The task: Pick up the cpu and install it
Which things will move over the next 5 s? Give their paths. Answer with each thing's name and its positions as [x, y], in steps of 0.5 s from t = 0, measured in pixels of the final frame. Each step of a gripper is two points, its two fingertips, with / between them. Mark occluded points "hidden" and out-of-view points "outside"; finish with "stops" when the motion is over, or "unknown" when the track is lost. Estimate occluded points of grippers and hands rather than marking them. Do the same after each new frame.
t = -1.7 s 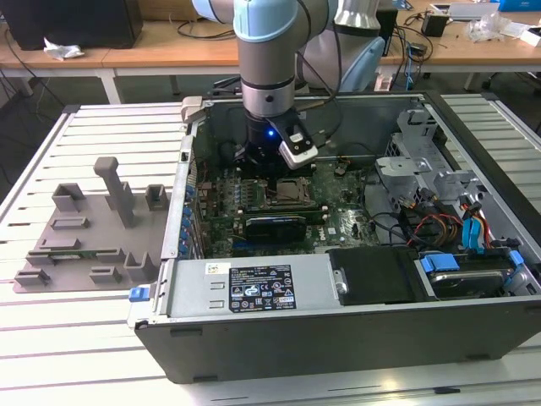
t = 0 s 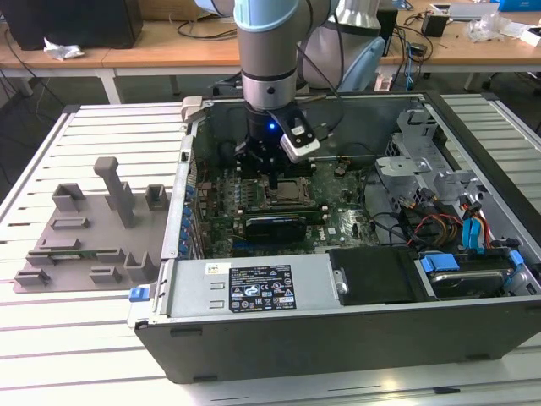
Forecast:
gripper: [274, 189]/[274, 189] [274, 185]/[274, 185] [286, 186]/[285, 186] [290, 183]/[290, 183] [290, 182]/[290, 182] [290, 182]/[290, 182] [290, 182]/[290, 182] [290, 182]/[289, 182] [285, 182]/[285, 182] [266, 183]/[266, 183] [261, 183]/[260, 184]

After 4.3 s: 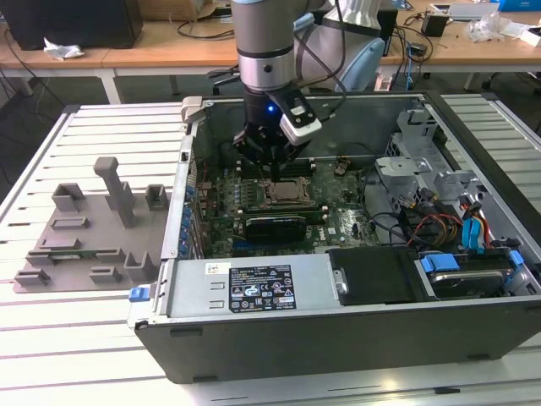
gripper: [275, 183]/[275, 183] [261, 183]/[261, 183] [260, 184]/[260, 184] [255, 184]/[254, 184] [254, 181]/[254, 181] [251, 179]/[250, 179] [250, 175]/[250, 175] [250, 170]/[249, 170] [245, 165]/[245, 165] [245, 160]/[245, 160] [248, 160]/[248, 160]

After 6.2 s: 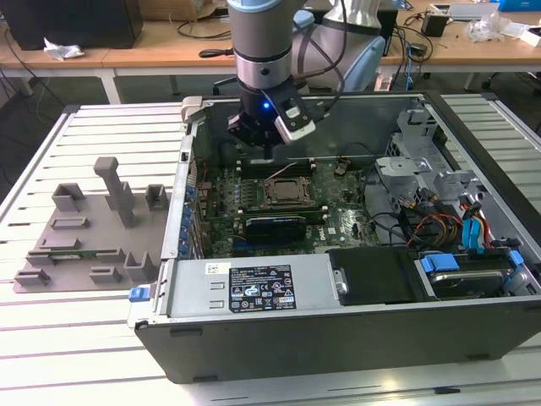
gripper: [269, 159]/[269, 159] [270, 159]/[270, 159] [271, 163]/[271, 163] [275, 165]/[275, 165] [278, 166]/[277, 166] [280, 168]/[280, 168] [284, 170]/[284, 170] [285, 172]/[285, 172] [287, 173]/[287, 173] stops

